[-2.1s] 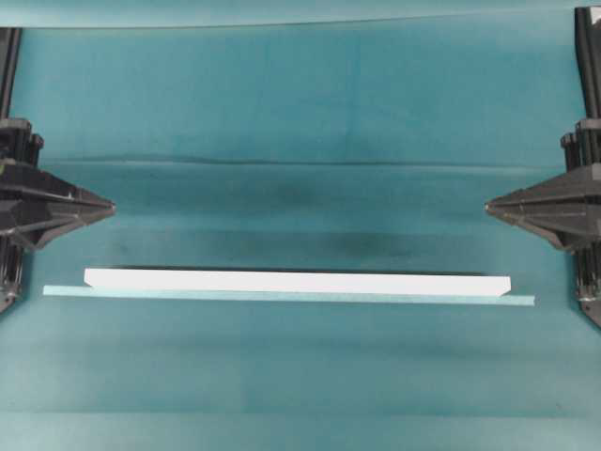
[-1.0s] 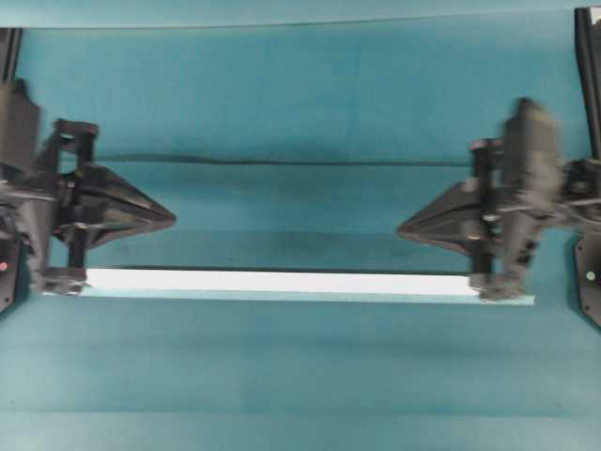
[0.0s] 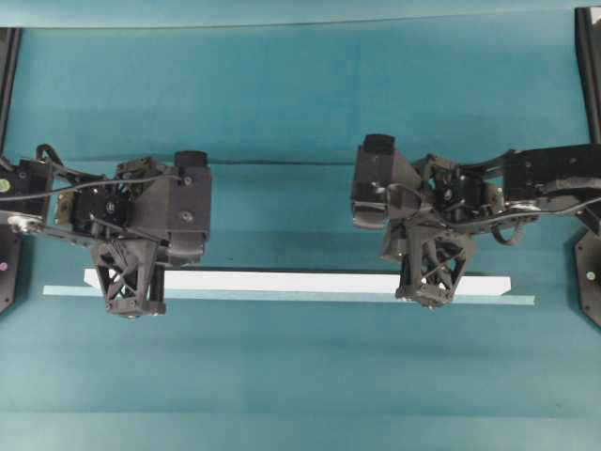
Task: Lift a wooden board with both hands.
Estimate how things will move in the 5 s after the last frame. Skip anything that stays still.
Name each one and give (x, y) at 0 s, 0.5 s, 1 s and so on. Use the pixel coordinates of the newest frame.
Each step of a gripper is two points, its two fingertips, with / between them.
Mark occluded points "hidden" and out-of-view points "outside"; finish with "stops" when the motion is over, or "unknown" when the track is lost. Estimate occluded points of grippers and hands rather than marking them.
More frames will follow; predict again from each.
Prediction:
long white board: (298, 282) (298, 282) (298, 282) (298, 282) (298, 282) (298, 283) (299, 286) (298, 279) (300, 264) (305, 246) (309, 229)
left gripper: (192, 254)/(192, 258) (193, 246)/(192, 286) (197, 243)/(194, 305) (203, 248)/(200, 307) (207, 253)/(205, 302) (207, 262)/(206, 296) (207, 272)/(206, 291) (204, 266)/(203, 286) (201, 251)/(200, 273) (197, 232)/(196, 256) (193, 215)/(192, 241)
right gripper: (380, 251)/(380, 256) (383, 241)/(380, 279) (382, 240)/(377, 299) (379, 251)/(376, 308) (380, 257)/(378, 306) (377, 264)/(376, 297) (379, 278)/(378, 297) (380, 271)/(379, 290) (386, 254)/(385, 275) (396, 235)/(395, 258) (405, 217)/(405, 242)

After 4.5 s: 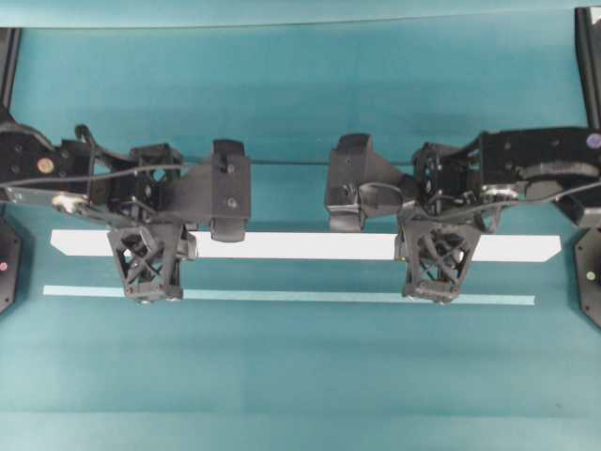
long white board: (305, 245) (309, 229) (310, 211) (307, 189) (304, 179) (303, 178) (300, 190) (297, 216) (298, 234) (294, 247) (297, 257)
left gripper: (197, 232)/(196, 256) (193, 215)/(192, 240) (185, 195)/(184, 223) (170, 171)/(169, 201) (164, 160)/(163, 192) (166, 158)/(165, 190) (173, 171)/(172, 201) (186, 202)/(185, 228) (193, 224)/(192, 246) (197, 238)/(197, 259) (202, 248)/(201, 268)
right gripper: (396, 235)/(395, 257) (406, 217)/(405, 242) (416, 197)/(415, 224) (428, 173)/(427, 205) (430, 163)/(428, 195) (429, 163)/(427, 195) (420, 177)/(418, 206) (399, 204)/(398, 229) (386, 223)/(386, 245) (376, 237)/(376, 257) (376, 251)/(375, 271)

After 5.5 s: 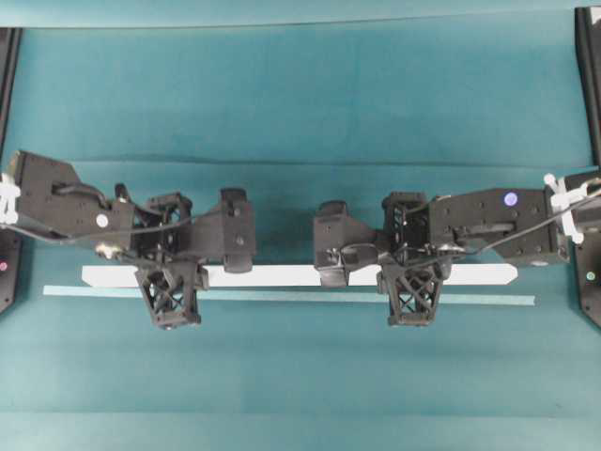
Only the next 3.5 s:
left gripper: (207, 267)/(207, 287) (206, 270)/(206, 289) (206, 269)/(206, 288) (205, 269)/(205, 288) (203, 263)/(203, 291) (204, 249)/(204, 298) (198, 233)/(197, 290) (191, 222)/(188, 278)
right gripper: (377, 266)/(377, 286) (376, 271)/(376, 291) (376, 274)/(375, 294) (376, 274)/(375, 294) (377, 268)/(378, 300) (378, 255)/(380, 308) (366, 232)/(364, 290) (353, 211)/(348, 269)

